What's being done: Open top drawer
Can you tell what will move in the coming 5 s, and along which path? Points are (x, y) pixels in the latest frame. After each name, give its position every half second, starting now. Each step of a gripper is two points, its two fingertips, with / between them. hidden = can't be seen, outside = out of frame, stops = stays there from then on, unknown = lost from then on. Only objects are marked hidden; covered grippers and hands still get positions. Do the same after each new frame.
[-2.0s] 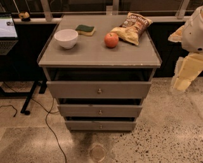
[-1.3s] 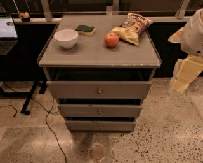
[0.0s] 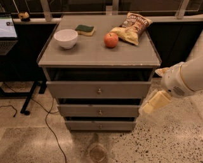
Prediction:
robot gripper with yellow fingers: (155, 71)/(141, 112) (149, 78)/(139, 107) (143, 85)/(136, 103) (140, 91)/(138, 95) (137, 94)/(136, 96) (134, 94)/(133, 96) (131, 86)/(131, 87) (130, 77)/(130, 79) (131, 78)/(130, 79) (133, 76)/(133, 78) (134, 74)/(134, 76)

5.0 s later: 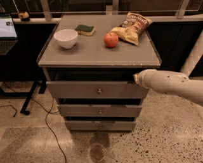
robot gripper with yellow fingers: (134, 74)/(134, 76) (134, 74)/(134, 76) (134, 74)/(134, 76) (135, 74)/(135, 76) (135, 75)/(135, 77) (136, 76)/(136, 78) (137, 78)/(137, 79) (138, 78)/(138, 80) (143, 78)/(143, 80) (144, 83)/(144, 84) (141, 80)/(141, 81)

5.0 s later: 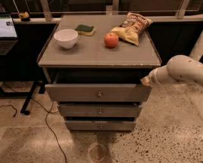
robot gripper with yellow fingers: (141, 80)/(141, 81) (139, 76)/(139, 78) (137, 76)/(137, 78) (136, 77)/(136, 79) (134, 79)/(134, 81) (134, 80)/(134, 82) (135, 82)/(135, 83) (134, 81)/(134, 83) (131, 81)/(131, 83) (132, 83)/(132, 85) (132, 86)/(132, 87)

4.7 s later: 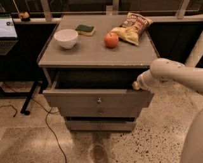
grey top drawer: (99, 90) (99, 91) (99, 92) (99, 94) (98, 96) (98, 97) (98, 98) (98, 98) (98, 98) (98, 100) (98, 104)
robot gripper with yellow fingers: (132, 84)/(132, 86) (131, 86)/(131, 88) (130, 89)/(130, 90) (131, 91)/(131, 93) (134, 95)/(134, 96) (137, 98)/(137, 100) (135, 99)/(135, 101) (131, 99)/(131, 101) (128, 99)/(128, 101) (132, 102)/(132, 104) (138, 109)/(138, 111)

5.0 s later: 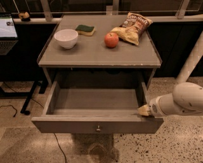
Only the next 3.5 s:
robot gripper with yellow fingers: (138, 109)/(138, 111) (137, 108)/(137, 110) (131, 109)/(131, 111) (129, 110)/(129, 112) (130, 111)/(130, 113) (133, 113)/(133, 115) (136, 111)/(137, 113) (139, 106)/(139, 108)

